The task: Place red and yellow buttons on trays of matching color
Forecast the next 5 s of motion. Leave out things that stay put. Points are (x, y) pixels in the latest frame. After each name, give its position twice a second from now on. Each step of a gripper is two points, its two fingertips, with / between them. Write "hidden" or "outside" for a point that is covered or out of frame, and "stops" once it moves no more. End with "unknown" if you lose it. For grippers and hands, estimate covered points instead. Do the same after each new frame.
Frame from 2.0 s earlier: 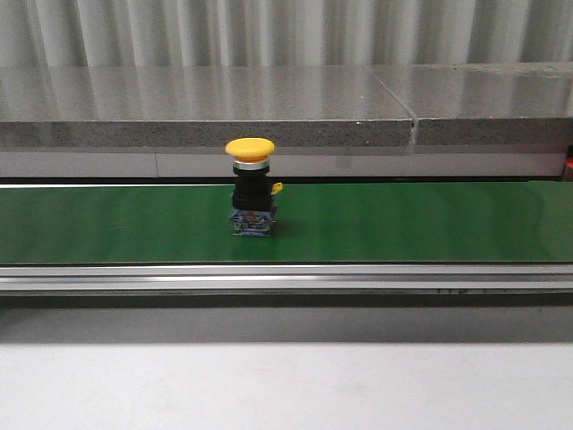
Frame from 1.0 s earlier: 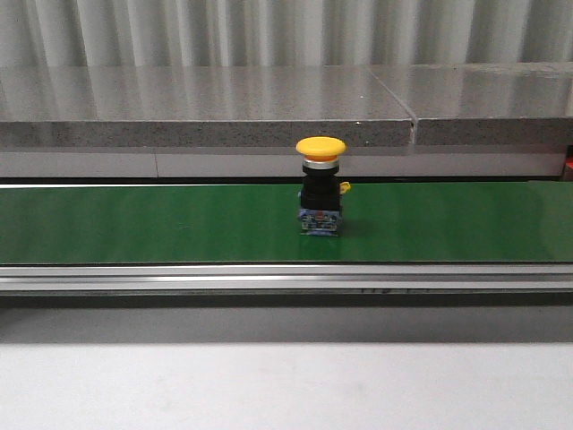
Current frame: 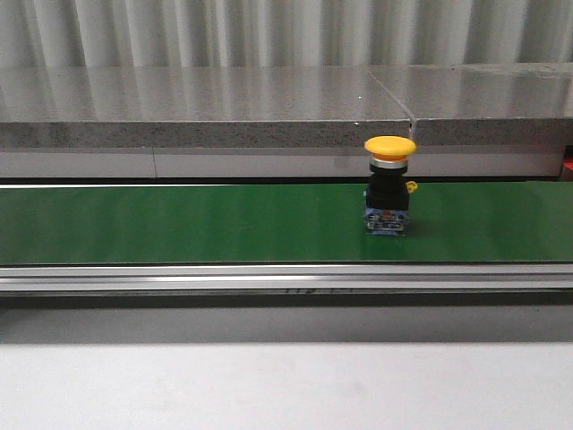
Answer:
yellow mushroom push button: (389, 186) (426, 186) (462, 185) (496, 185) (532, 177) hidden hidden hidden hidden hidden hidden
robot's right gripper: outside outside (514, 144)/(571, 146) (465, 175)/(513, 171) (480, 174)/(511, 173) outside outside outside outside outside outside

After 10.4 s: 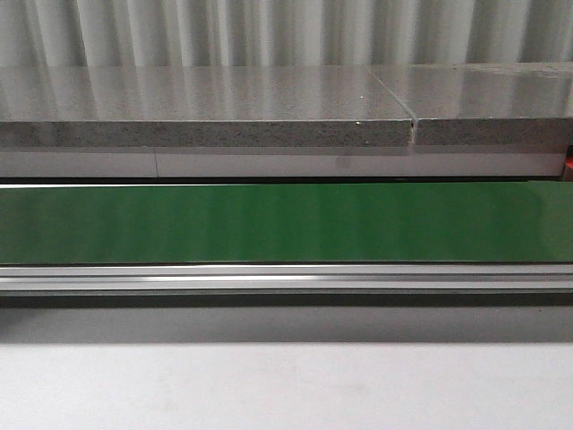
red mushroom push button: hidden hidden hidden hidden hidden hidden hidden hidden (5, 191) (39, 190) (76, 189)

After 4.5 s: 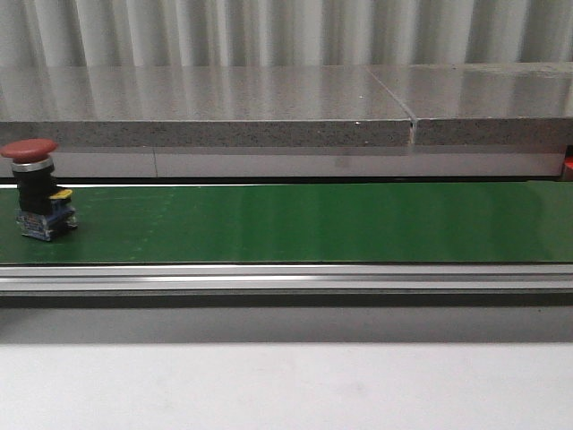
red mushroom push button: (39, 190) (76, 189) (113, 189) (144, 189) (176, 189) (210, 188) (243, 188) (278, 188) (313, 188) (347, 187) (381, 187)
yellow mushroom push button: hidden hidden hidden hidden hidden hidden hidden hidden (8, 196) (26, 192) (51, 190)

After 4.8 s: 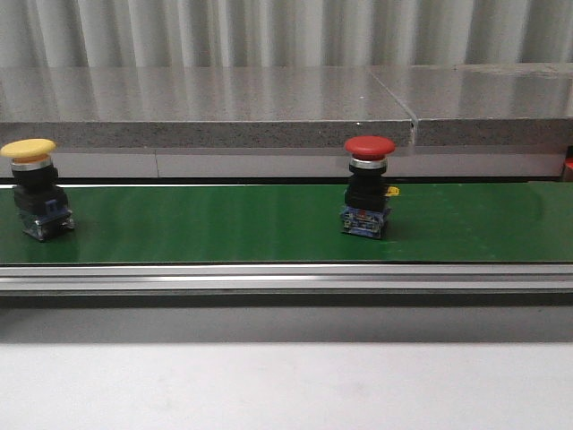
red mushroom push button: (368, 187) (402, 187) (438, 186) (472, 186) (508, 186) (537, 186) hidden hidden hidden hidden hidden
yellow mushroom push button: (38, 190) (70, 190) (106, 189) (138, 189) (172, 189) (206, 188) (243, 188) (278, 187) (314, 187) (349, 187) (382, 186)
robot's right gripper: outside outside outside outside outside (524, 171)/(571, 168) outside outside outside outside outside

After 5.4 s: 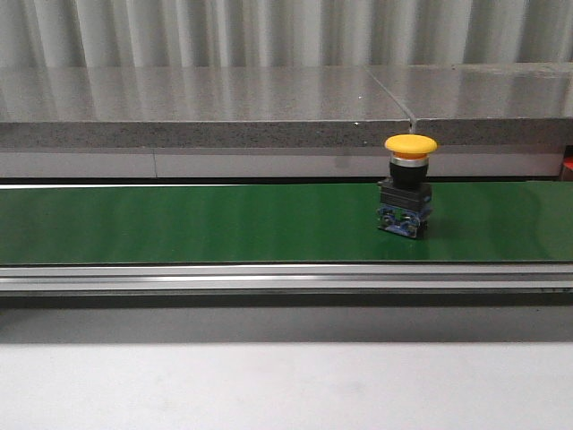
yellow mushroom push button: (407, 186) (441, 186) (481, 185) (522, 185) (556, 185) (571, 188) hidden hidden hidden hidden hidden
robot's right gripper: outside outside outside outside outside (556, 174)/outside outside outside outside outside outside

